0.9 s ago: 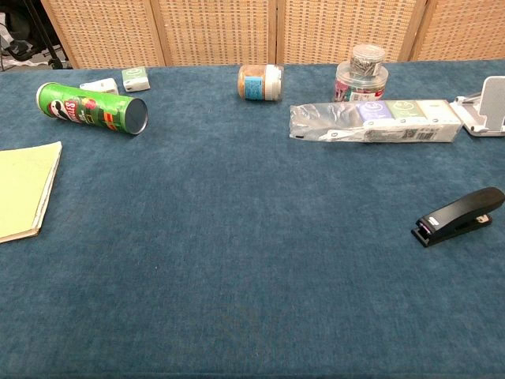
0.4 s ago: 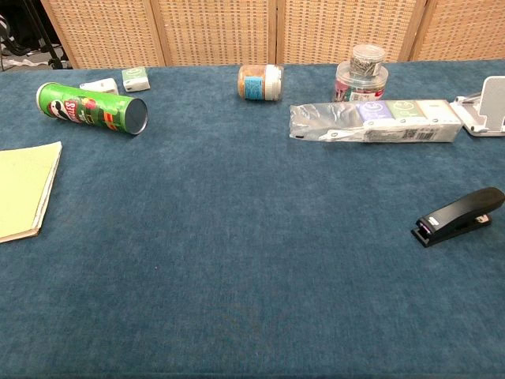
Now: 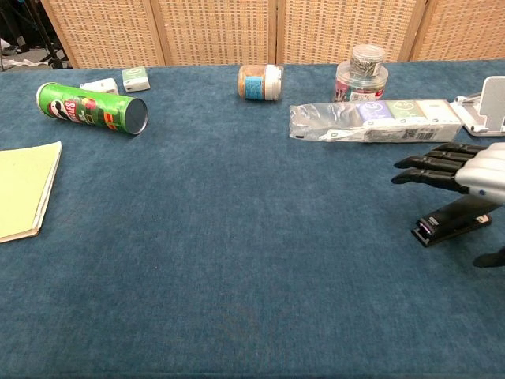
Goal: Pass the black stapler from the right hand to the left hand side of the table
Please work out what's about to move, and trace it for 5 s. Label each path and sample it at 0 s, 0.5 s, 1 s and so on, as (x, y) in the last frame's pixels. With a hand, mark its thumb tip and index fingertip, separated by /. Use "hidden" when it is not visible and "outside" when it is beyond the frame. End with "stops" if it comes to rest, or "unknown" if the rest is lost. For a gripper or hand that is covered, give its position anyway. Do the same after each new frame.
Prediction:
black stapler: (459, 216) (454, 205) (392, 187) (252, 185) (219, 190) (225, 196) stops
right robot hand: (475, 262)/(392, 181) (436, 235)/(411, 212) (376, 216)/(354, 198) (239, 213)/(219, 194) (201, 221)/(180, 199) (249, 217)/(181, 145) (364, 111)/(288, 31) outside outside outside outside
left robot hand: outside outside outside outside outside outside outside (18, 195)/(63, 90) (151, 218)/(189, 121) (200, 224)/(225, 135) (223, 212)/(236, 158)

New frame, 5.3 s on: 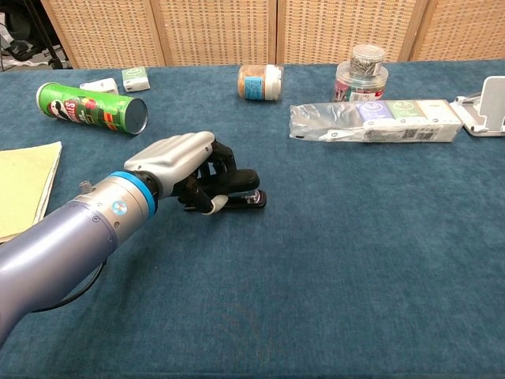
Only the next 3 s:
black stapler: (224, 190) (209, 158) (35, 123) (2, 165) (3, 181) (2, 186) (2, 187)
left robot hand: (226, 198)/(232, 174) (211, 166)/(217, 140) outside outside outside outside outside

